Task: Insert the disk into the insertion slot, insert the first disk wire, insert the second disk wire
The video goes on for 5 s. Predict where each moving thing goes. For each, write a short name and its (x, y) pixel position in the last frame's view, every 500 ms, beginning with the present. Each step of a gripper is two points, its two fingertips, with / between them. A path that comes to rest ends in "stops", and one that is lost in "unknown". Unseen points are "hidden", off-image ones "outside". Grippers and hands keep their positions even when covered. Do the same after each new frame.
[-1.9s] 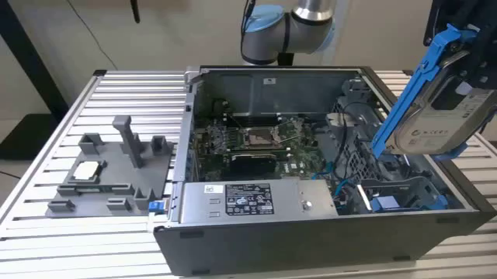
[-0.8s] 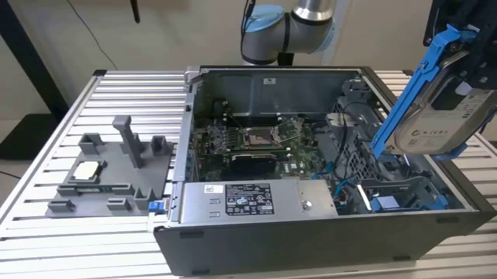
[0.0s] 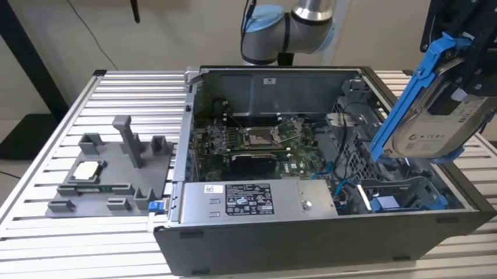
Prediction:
hard disk in blue caddy: (443, 107) (441, 109) (440, 111) (439, 112) (437, 114) (436, 116) (435, 117) (434, 119) stops
gripper: (424, 100)/(437, 112) (422, 104)/(434, 116) (421, 105)/(433, 117) (421, 105)/(433, 118) (420, 107)/(432, 120) (419, 108)/(430, 121) (417, 110)/(429, 123) (416, 112)/(428, 124) stops

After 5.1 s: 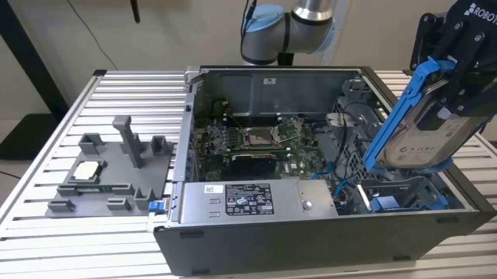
hard disk in blue caddy: (431, 122) (429, 126) (430, 130) (431, 135) (430, 139) (429, 143) (427, 146) (424, 150) (421, 153) (420, 155) (419, 157)
gripper: (414, 115)/(425, 128) (412, 118)/(424, 131) (413, 122)/(424, 135) (414, 126)/(425, 139) (414, 130)/(424, 143) (413, 134)/(424, 147) (412, 138)/(422, 150) (410, 141)/(420, 154) (408, 145)/(418, 158) (407, 146)/(416, 159) (406, 149)/(415, 162)

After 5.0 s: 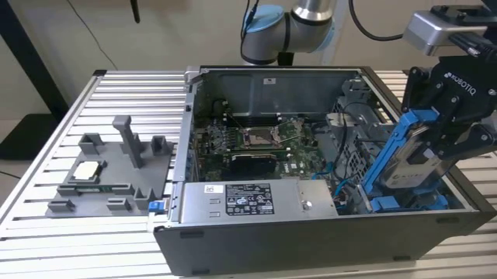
hard disk in blue caddy: (419, 157) (419, 157) (418, 158) (417, 161) (416, 163) (414, 166) (411, 172) (408, 177) (405, 182) (390, 204) (390, 204)
gripper: (406, 149)/(415, 162) (405, 149)/(415, 162) (406, 148)/(415, 161) (406, 149)/(415, 162) (404, 154)/(413, 166) (401, 158)/(410, 171) (399, 161)/(407, 174) (398, 161)/(407, 174) (398, 161)/(407, 174) (398, 157)/(411, 174) (401, 153)/(413, 171)

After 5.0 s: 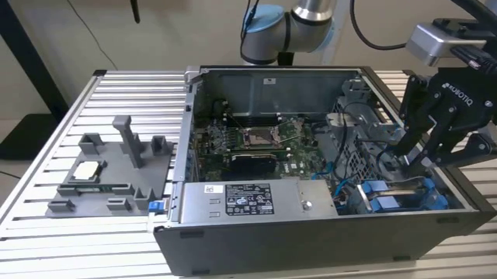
gripper: (401, 153)/(413, 171) (401, 152)/(414, 169) (401, 152)/(414, 169) (401, 152)/(414, 169) (399, 149)/(411, 166) (396, 144)/(407, 161) (394, 140)/(404, 157) (392, 137)/(402, 154) stops

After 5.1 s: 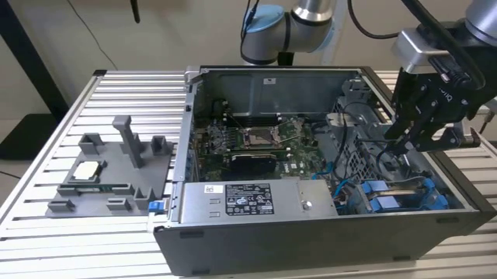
gripper: (390, 137)/(399, 152) (392, 141)/(395, 146) (392, 141)/(395, 146) (392, 140)/(394, 145) (392, 141)/(394, 146) (392, 142)/(395, 147) (394, 147)/(397, 152) (394, 150)/(397, 155) (394, 150)/(397, 155) (393, 153)/(396, 158) (393, 156)/(396, 161)

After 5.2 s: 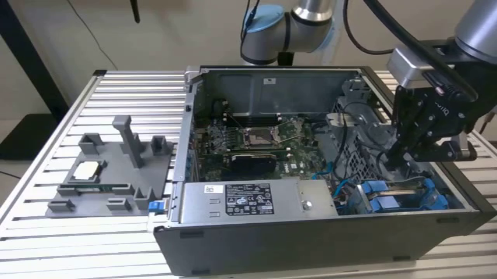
gripper: (394, 158)/(397, 163) (395, 161)/(398, 166) (397, 164)/(400, 169) (400, 166)/(404, 171) (401, 166)/(404, 171) (401, 166)/(404, 171) (401, 166)/(404, 171) (402, 167)/(405, 172) (403, 168)/(407, 173) (407, 170)/(410, 175) (409, 172)/(412, 177)

